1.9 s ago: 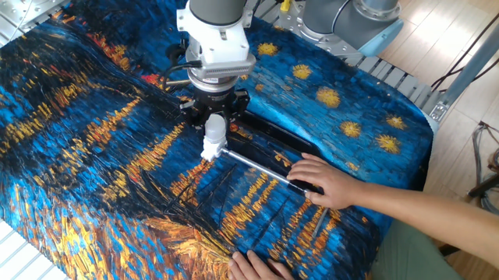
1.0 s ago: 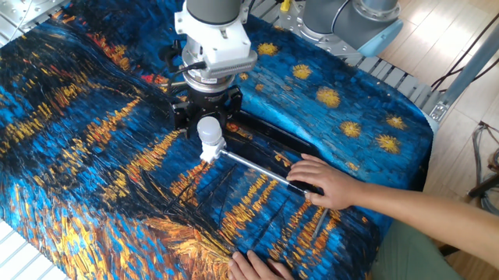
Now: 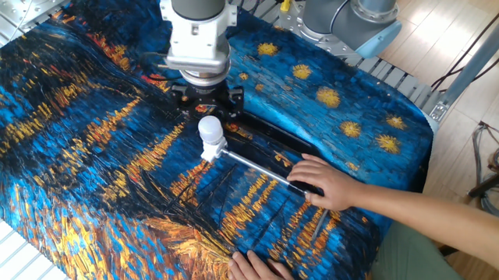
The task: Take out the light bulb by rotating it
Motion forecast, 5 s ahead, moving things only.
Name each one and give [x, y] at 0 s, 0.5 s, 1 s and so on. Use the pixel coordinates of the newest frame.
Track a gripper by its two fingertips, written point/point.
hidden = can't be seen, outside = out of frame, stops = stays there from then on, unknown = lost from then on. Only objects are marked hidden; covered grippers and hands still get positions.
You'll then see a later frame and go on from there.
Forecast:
gripper: [228, 120]/[194, 118] [232, 125]/[203, 117] [231, 130]/[205, 121] [230, 131]/[210, 122] [227, 130]/[211, 123] [222, 128]/[209, 123] [221, 130]/[208, 127] [218, 130]/[205, 129] [214, 129]/[200, 131] [212, 131]/[198, 134] [210, 132]/[197, 136]

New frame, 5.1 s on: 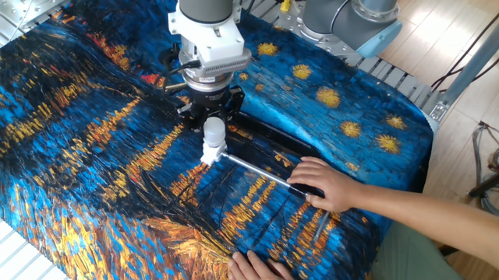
gripper: [211, 132]/[196, 136] [218, 127]/[192, 136] [221, 124]/[191, 135] [226, 117]/[193, 125] [233, 117]/[200, 116] [234, 121]/[206, 116] [234, 126]/[210, 118] [230, 128]/[212, 120] [224, 126]/[214, 121] [218, 125]/[210, 121] [216, 126]/[207, 124]

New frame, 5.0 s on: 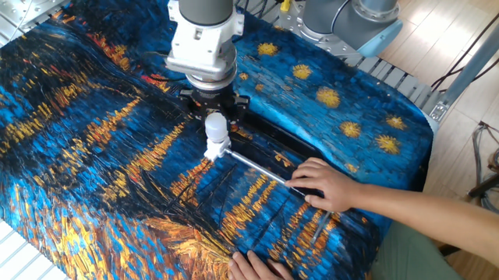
gripper: [217, 126]/[208, 124] [210, 125]/[201, 125] [206, 126]/[195, 128] [225, 126]/[189, 136] [222, 118]/[187, 130] [229, 114]/[194, 116] [234, 118]/[202, 112] [236, 123]/[208, 113] [235, 127]/[211, 115] [231, 126]/[211, 116] [227, 126]/[213, 117]

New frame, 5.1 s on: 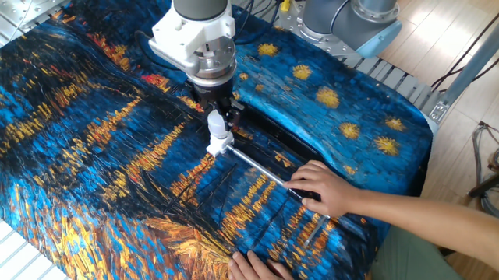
gripper: [224, 124]/[215, 118] [221, 125]/[212, 120] [217, 122]/[208, 120] [205, 120]/[202, 120] [225, 122]/[190, 124] [227, 119]/[190, 129] [229, 116]/[192, 125] [240, 117]/[206, 117] [237, 123]/[208, 117] [235, 127]/[211, 119] [231, 127]/[215, 120]

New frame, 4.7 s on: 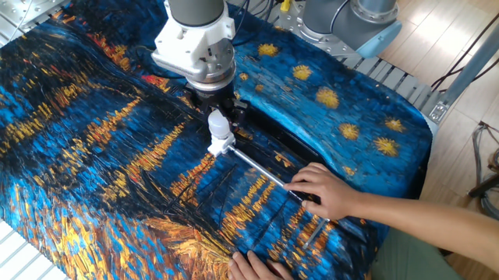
gripper: [233, 128]/[212, 120] [230, 127]/[216, 120] [224, 125]/[218, 122] [223, 127]/[218, 125] [219, 127]/[215, 126] [211, 126]/[207, 127] [212, 129]/[198, 132] [214, 119]/[183, 130] [221, 110]/[188, 116] [231, 114]/[200, 111] [232, 120]/[207, 112]

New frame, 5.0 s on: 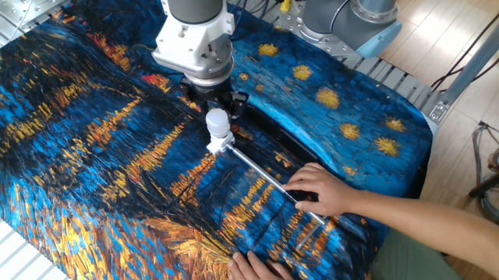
gripper: [231, 119]/[207, 112] [233, 125]/[211, 115] [230, 126]/[212, 118] [224, 125]/[213, 119] [218, 125]/[210, 122] [217, 122]/[209, 121] [211, 121]/[202, 122] [219, 124]/[196, 131] [221, 117]/[189, 129] [222, 111]/[191, 118] [228, 116]/[200, 112]

